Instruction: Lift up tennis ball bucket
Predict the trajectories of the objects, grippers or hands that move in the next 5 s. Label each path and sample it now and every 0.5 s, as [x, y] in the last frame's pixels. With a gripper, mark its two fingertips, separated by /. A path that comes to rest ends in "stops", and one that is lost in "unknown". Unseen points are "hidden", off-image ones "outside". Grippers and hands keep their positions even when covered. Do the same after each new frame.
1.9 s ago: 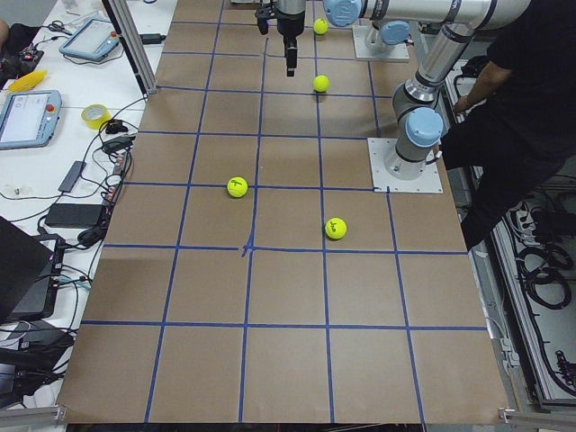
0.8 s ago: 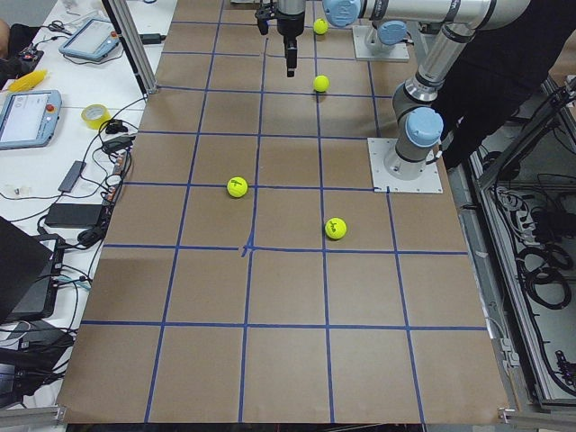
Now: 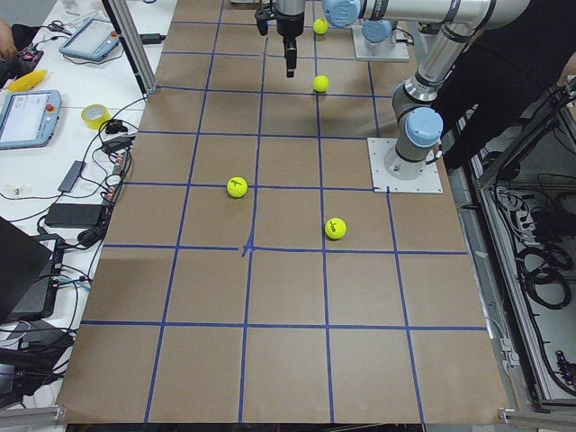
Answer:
white tennis ball can: [245, 1] [245, 1] [245, 1] [245, 1] [245, 1] [245, 1] [245, 1] hidden hidden hidden [230, 33]
robot's right gripper: outside outside outside outside outside outside [233, 1]/outside [233, 0]/outside outside [223, 6]/outside [223, 46]/[210, 39]

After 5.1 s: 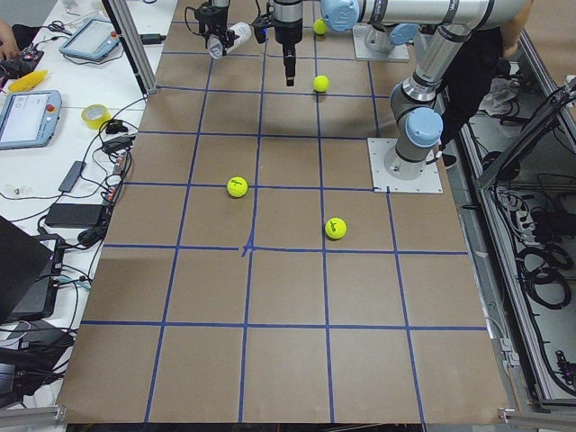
white tennis ball can: [229, 40] [237, 64] [244, 87] [248, 92] stops
robot's left gripper: [291, 86]/[289, 70] [287, 99]/[287, 82] [286, 104]/[287, 86] [286, 106]/[287, 88] [286, 106]/[286, 87] [284, 105]/[284, 84] [279, 104]/[279, 81] [267, 108]/[267, 84] [255, 108]/[256, 84] [252, 109]/[254, 86] [253, 112]/[255, 90]
robot's right gripper: [225, 53]/[210, 47] [242, 90]/[223, 87] [254, 102]/[235, 100] [258, 106]/[240, 105] [260, 106]/[239, 104] [258, 95]/[237, 92] [254, 50]/[232, 45] [261, 14]/[242, 8] [263, 4]/outside outside outside

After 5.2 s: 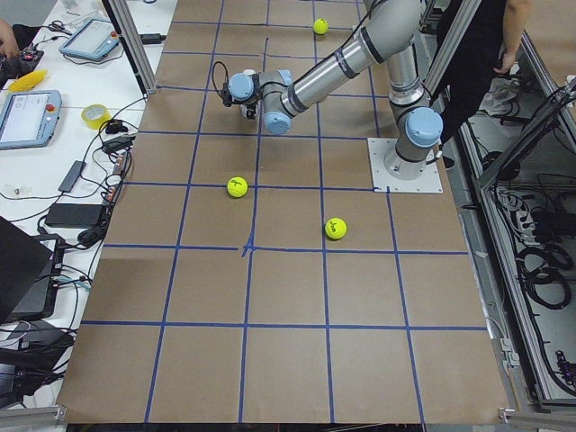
white tennis ball can: [250, 95] [249, 92] [249, 90] [238, 86] [224, 81] [222, 84] [226, 91] [227, 92] stops
robot's left gripper: [254, 112]/[255, 90] [257, 107]/[258, 86] [255, 98]/[254, 90] [238, 79]/[237, 76] [224, 72]/[224, 70] [222, 73]/[222, 71] [230, 79]/[231, 78] [231, 80]/[232, 79] [233, 80]/[234, 79] [233, 79]/[239, 71] [234, 69]/[244, 53]

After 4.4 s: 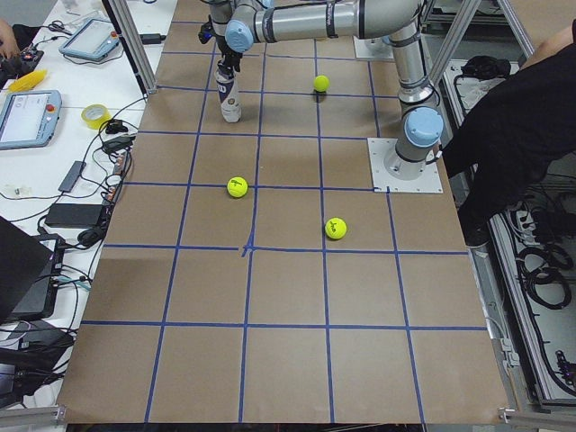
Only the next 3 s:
robot's left gripper: [234, 80]/[237, 74] [233, 71]/[243, 56] [238, 58]/[245, 42] [243, 64]/[247, 46] [263, 72]/[264, 53] [276, 78]/[277, 59] [279, 81]/[280, 63]

